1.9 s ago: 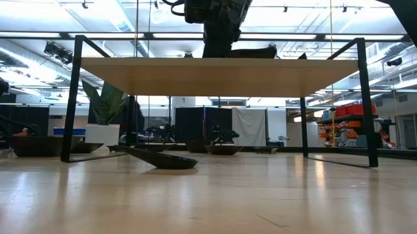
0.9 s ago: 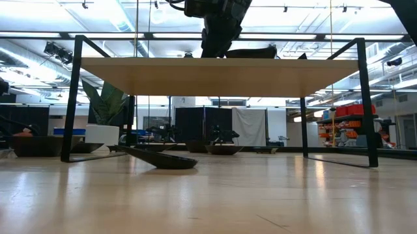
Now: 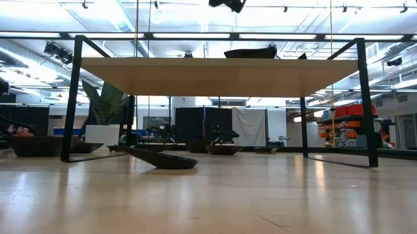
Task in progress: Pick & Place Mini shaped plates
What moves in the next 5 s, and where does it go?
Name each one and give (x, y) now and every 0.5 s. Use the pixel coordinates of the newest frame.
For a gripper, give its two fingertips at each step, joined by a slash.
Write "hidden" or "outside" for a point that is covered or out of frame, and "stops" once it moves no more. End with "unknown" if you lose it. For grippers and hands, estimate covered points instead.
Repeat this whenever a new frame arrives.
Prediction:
robot's right gripper: (212, 3)/(212, 3) outside outside outside outside outside outside outside outside outside outside

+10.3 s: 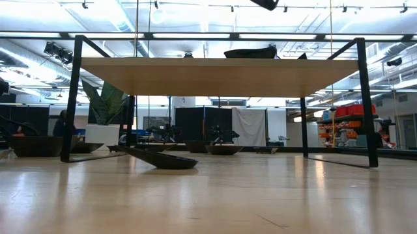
black leaf-shaped mini plate: (262, 1) (227, 3) (192, 6) (158, 9) (149, 29) (143, 45) (144, 46) hidden hidden hidden hidden
robot's right gripper: outside outside (181, 7)/(181, 7) (165, 14)/(165, 14) (150, 34)/(150, 34) (153, 49)/(153, 49) (154, 50)/(154, 50) (154, 50)/(154, 52) (155, 49)/(155, 53) (151, 21)/(151, 26) outside/(141, 3)

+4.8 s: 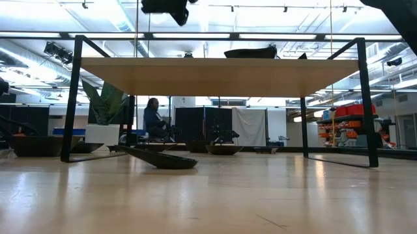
robot's right gripper: (145, 4)/(145, 11) outside outside/(157, 0) (230, 15)/(228, 21) (257, 45)/(258, 47) (269, 76)/(276, 79) (267, 103)/(281, 109) (267, 122)/(283, 127) (266, 136)/(283, 141) (267, 147)/(284, 150) (270, 148)/(281, 150)

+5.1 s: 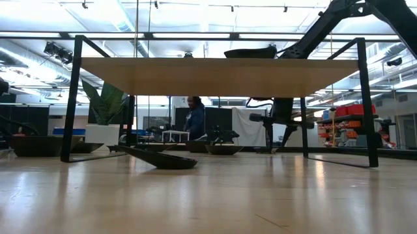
small flat black footed plate: (265, 150) (266, 150) (267, 150) (267, 149) (267, 138) (259, 106) hidden hidden (210, 9) (201, 20) (191, 31)
robot's right gripper: (270, 149)/(280, 151) (273, 149)/(278, 150) (275, 150)/(276, 150) (274, 147)/(274, 147) (272, 132)/(272, 132) (265, 102)/(265, 102) (242, 78)/(242, 78) (228, 49)/(228, 49) (222, 11)/(222, 11) outside (201, 22)/(201, 22)

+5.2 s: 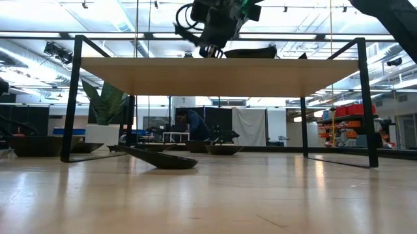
small flat black footed plate: (187, 35) (187, 51) (189, 54) (190, 55) hidden hidden hidden hidden hidden hidden hidden
robot's right gripper: (201, 39)/(201, 39) (200, 53)/(200, 53) (202, 57)/(202, 57) (205, 57)/(205, 57) (205, 55)/(205, 58) (201, 49)/(200, 58) (200, 46)/(201, 53) (208, 62)/(210, 67) (213, 86)/(223, 92) (212, 93)/(223, 99) (223, 116)/(234, 122)

